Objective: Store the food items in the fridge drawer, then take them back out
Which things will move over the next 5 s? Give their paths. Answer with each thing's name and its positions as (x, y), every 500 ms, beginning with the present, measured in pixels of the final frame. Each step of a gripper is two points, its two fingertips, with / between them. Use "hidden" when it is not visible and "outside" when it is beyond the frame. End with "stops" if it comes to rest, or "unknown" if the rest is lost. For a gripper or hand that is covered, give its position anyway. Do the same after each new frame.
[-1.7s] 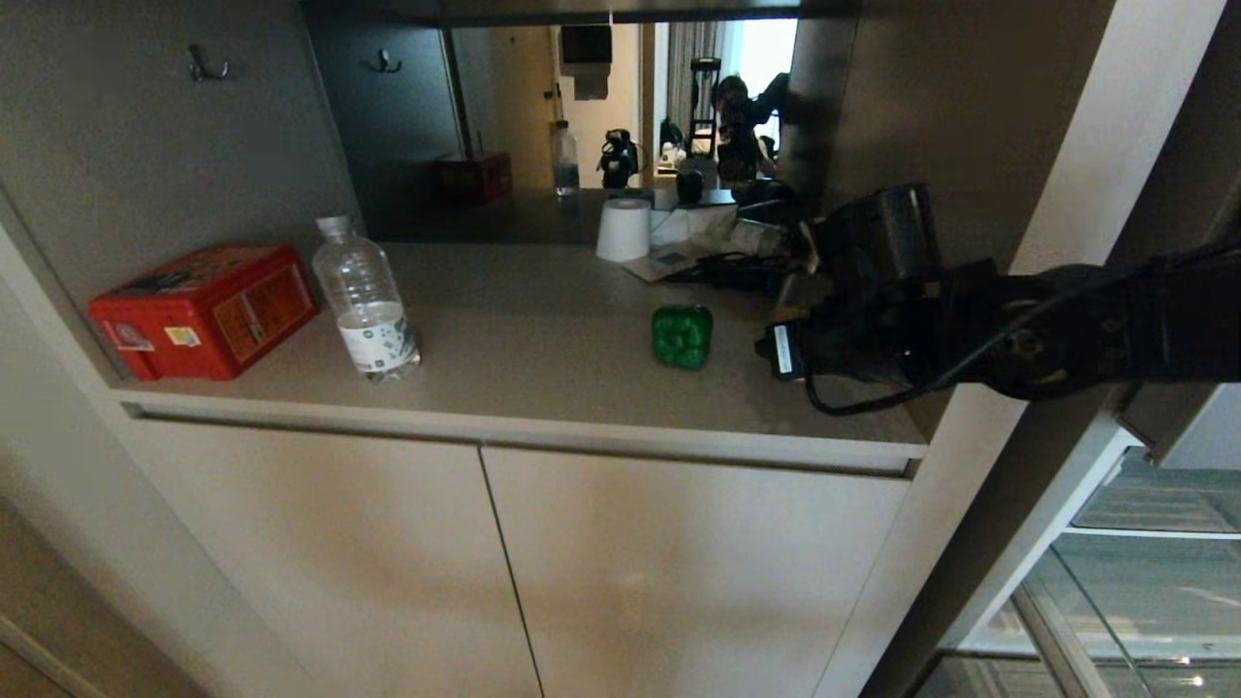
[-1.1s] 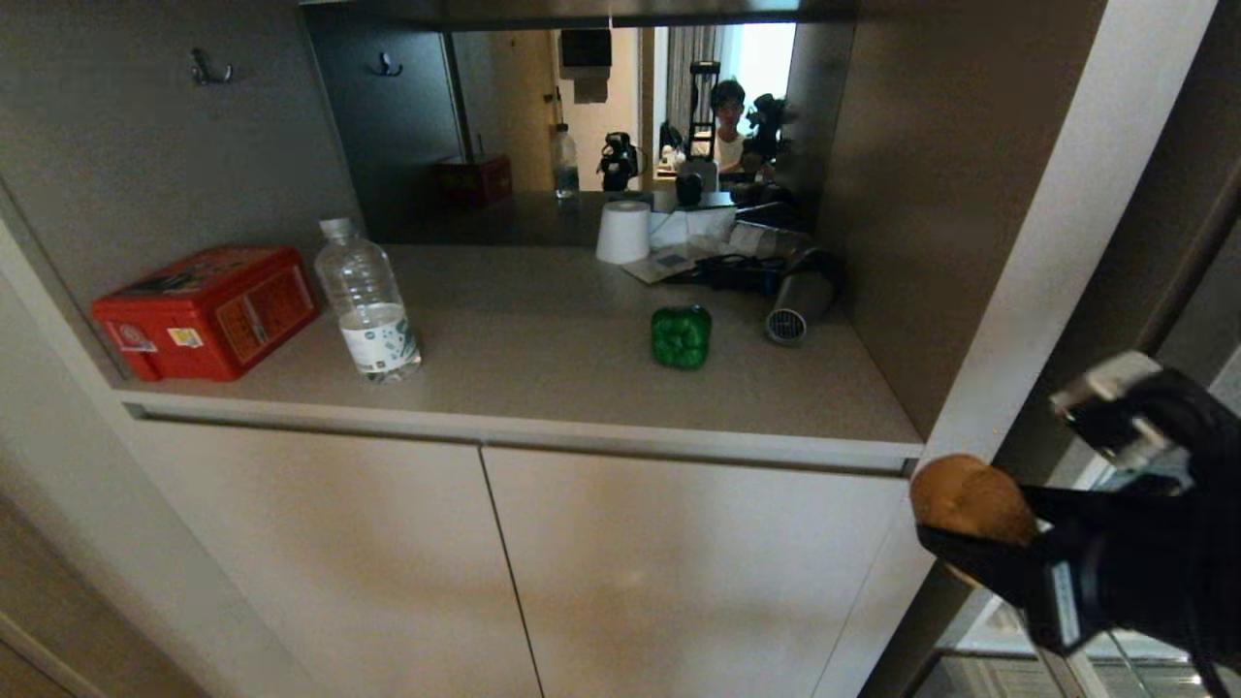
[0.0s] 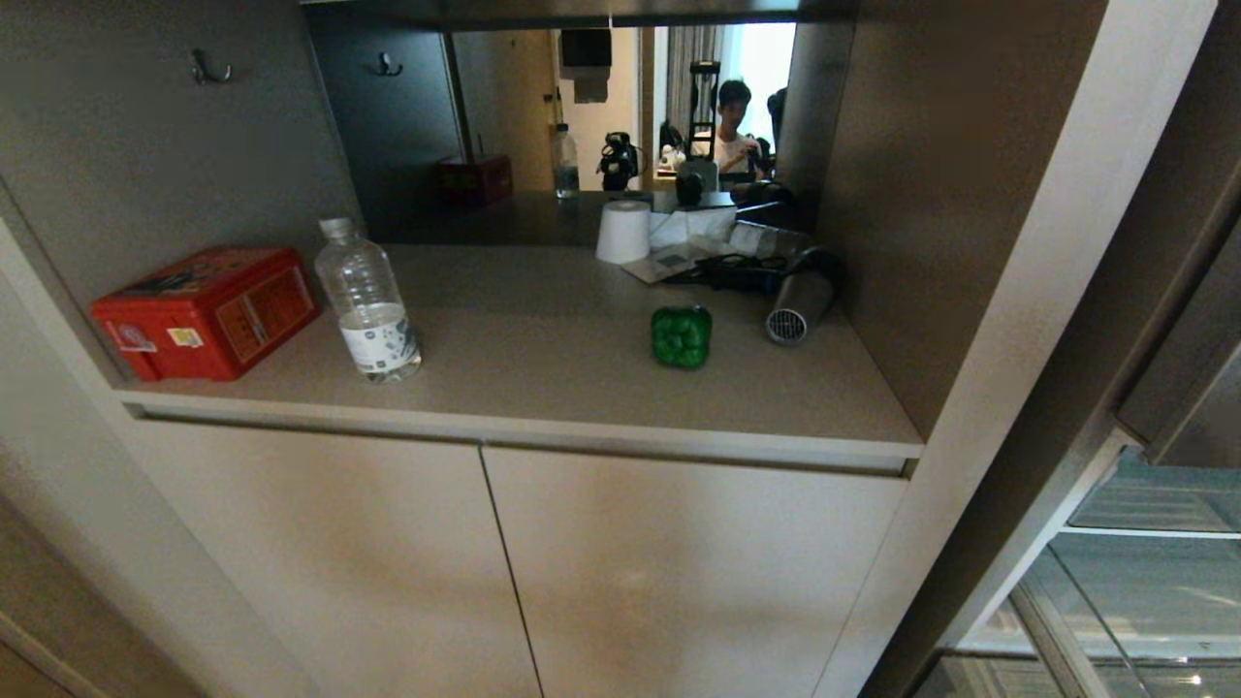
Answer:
right gripper: outside outside outside outside outside outside outside outside (944, 570)/(1048, 578) (731, 408)/(789, 400) (657, 310)/(707, 301)

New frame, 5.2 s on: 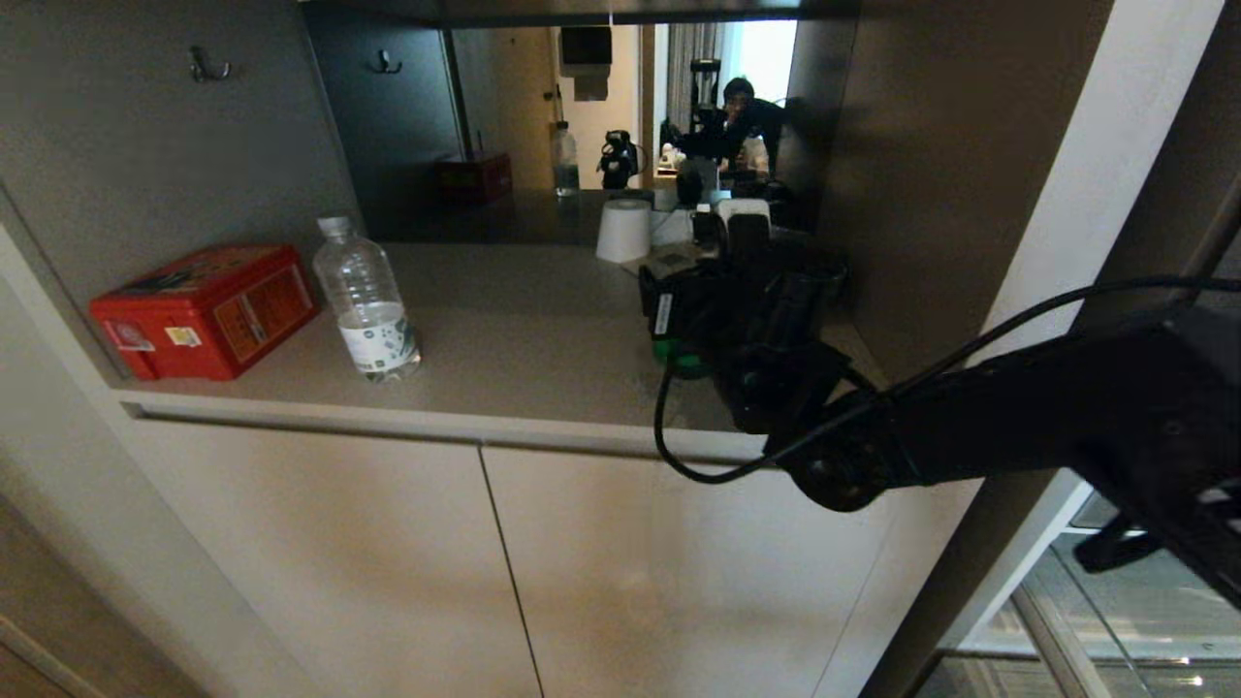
green bell pepper: (681, 335) (681, 335) (681, 335) (684, 333) (692, 329) (700, 328) (704, 326) (739, 316) (847, 398) (1026, 587) hidden
right gripper: (642, 277)/(692, 269) (650, 276)/(716, 272) (650, 291)/(723, 284) (655, 308)/(728, 299) (661, 321)/(734, 312) (669, 329)/(735, 320) (677, 332)/(733, 322) (706, 325)/(767, 312) (791, 405)/(870, 386) (960, 605)/(1050, 580) outside

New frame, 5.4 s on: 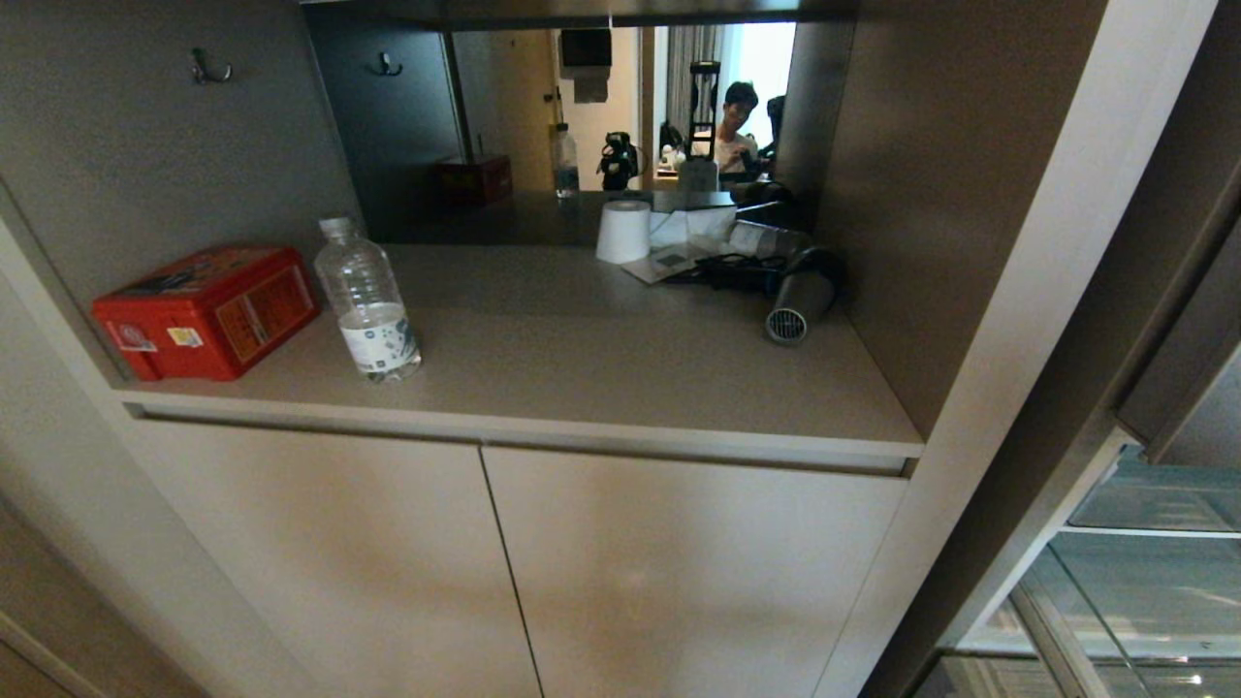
green bell pepper: hidden hidden (1237, 631) (1232, 639) (1212, 652) (1185, 656) (1156, 657) (1129, 657) (1129, 657) (1113, 637) (1080, 593)
right gripper: outside outside outside (1218, 653)/(1216, 618) (1197, 679)/(1208, 614) outside outside outside outside outside outside

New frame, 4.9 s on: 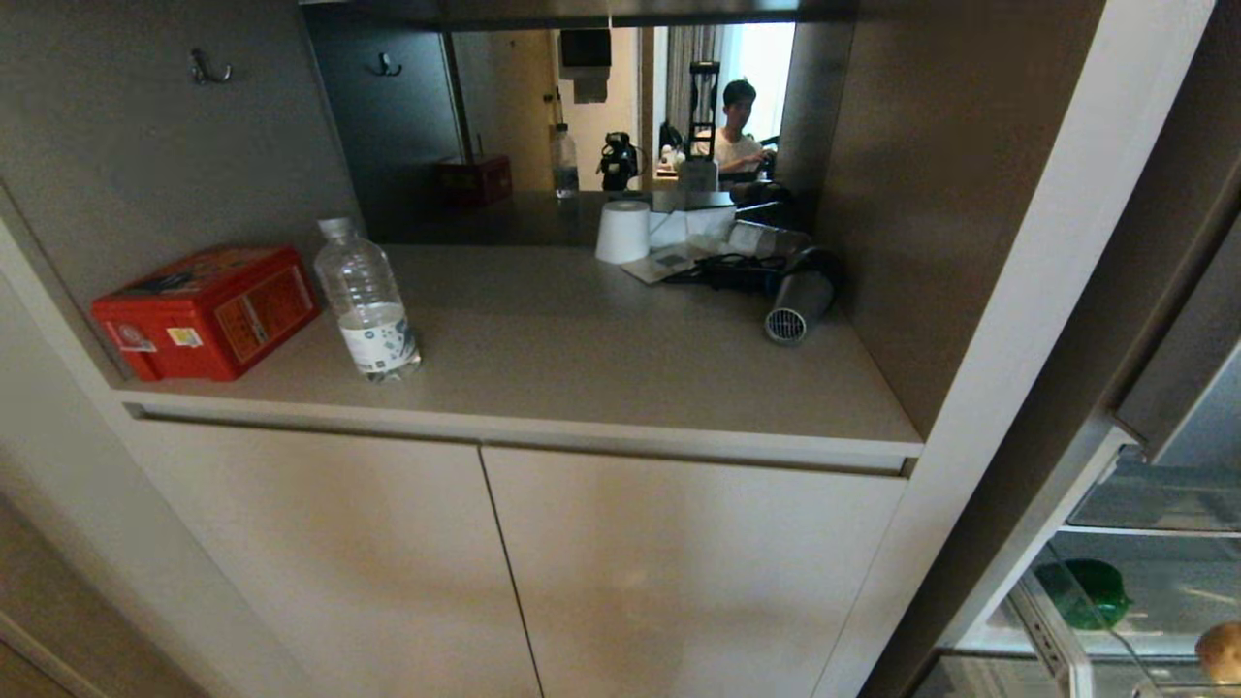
clear plastic fridge drawer: (1138, 617) (1133, 589) (1132, 578) stops

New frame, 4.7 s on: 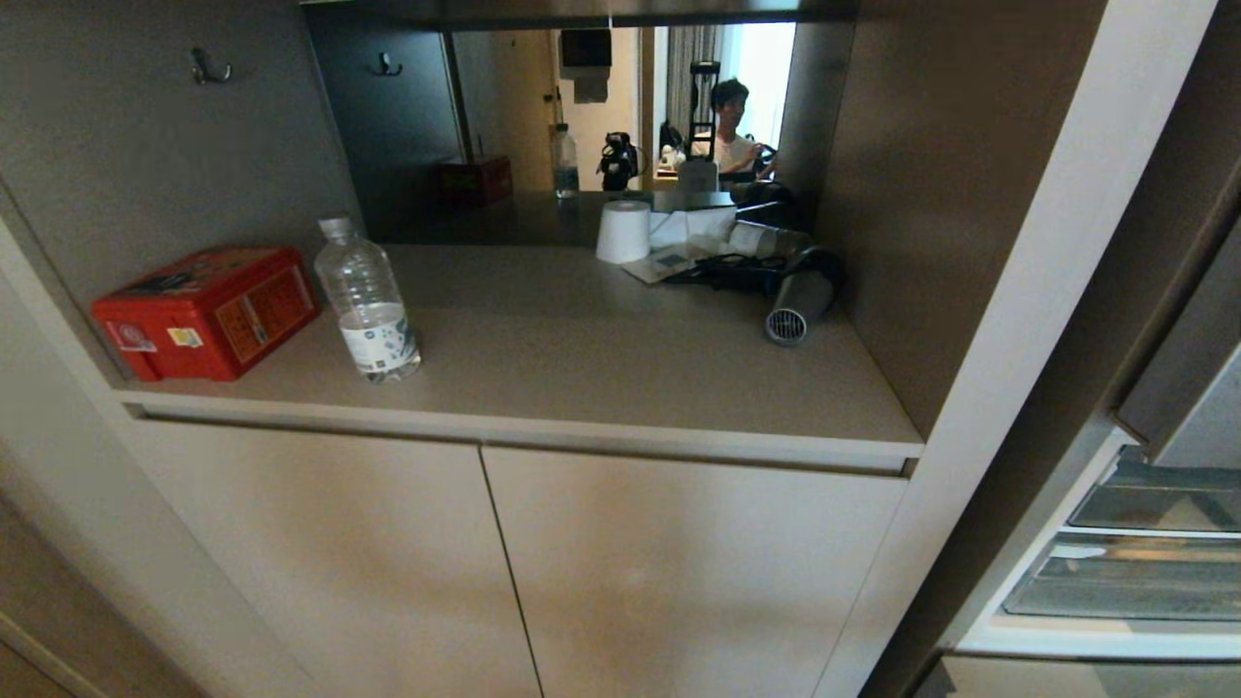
brown bread roll: hidden hidden hidden hidden hidden hidden hidden hidden hidden (768, 430) (710, 421)
clear plastic fridge drawer: (1132, 578) (1132, 578) (1132, 578) (1132, 578) (1132, 578) (1132, 578) (1132, 578) (1019, 534) (906, 491) (790, 448) (725, 441)
silver fridge door: hidden hidden hidden hidden hidden hidden hidden hidden hidden (1092, 516) (1036, 517)

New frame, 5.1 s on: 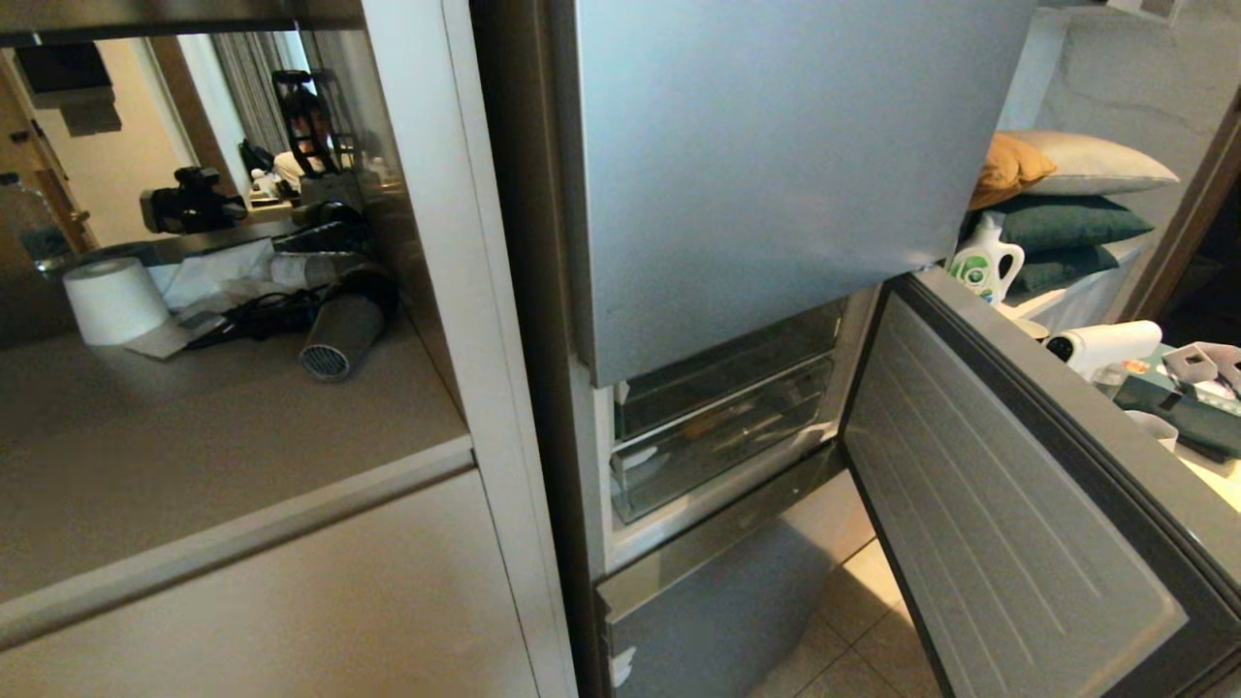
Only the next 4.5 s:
silver fridge door: (1032, 518) (1032, 518) (1023, 519) (1003, 521) (964, 521) (896, 513) (782, 475) (752, 438) stops
right gripper: outside outside outside (1191, 588)/(1196, 578) (1116, 556)/(1122, 548) (970, 499)/(975, 492) (812, 447)/(817, 441) (819, 437)/(825, 430) (900, 475)/(905, 467) outside

